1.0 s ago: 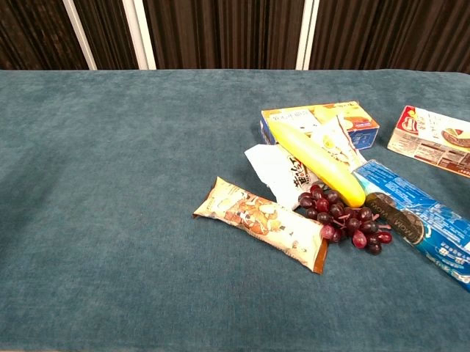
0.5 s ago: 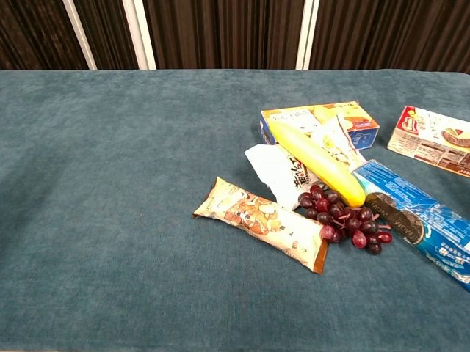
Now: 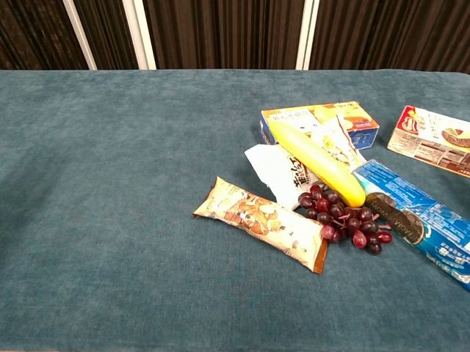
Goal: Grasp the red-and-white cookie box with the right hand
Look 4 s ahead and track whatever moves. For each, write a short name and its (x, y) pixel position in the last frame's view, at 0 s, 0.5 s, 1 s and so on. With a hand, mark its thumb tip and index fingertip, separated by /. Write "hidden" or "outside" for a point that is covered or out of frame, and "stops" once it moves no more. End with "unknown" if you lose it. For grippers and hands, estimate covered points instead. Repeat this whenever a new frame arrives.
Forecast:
red-and-white cookie box: (440, 142) (440, 142) (440, 142) (440, 142) (442, 137) (440, 142) (439, 144) (434, 133) (424, 85)
right robot hand: outside outside outside (436, 139)/(416, 87) (430, 151)/(414, 101) (432, 152)/(417, 103) (431, 157)/(417, 108) (426, 146)/(418, 98) (417, 101)/(411, 40)

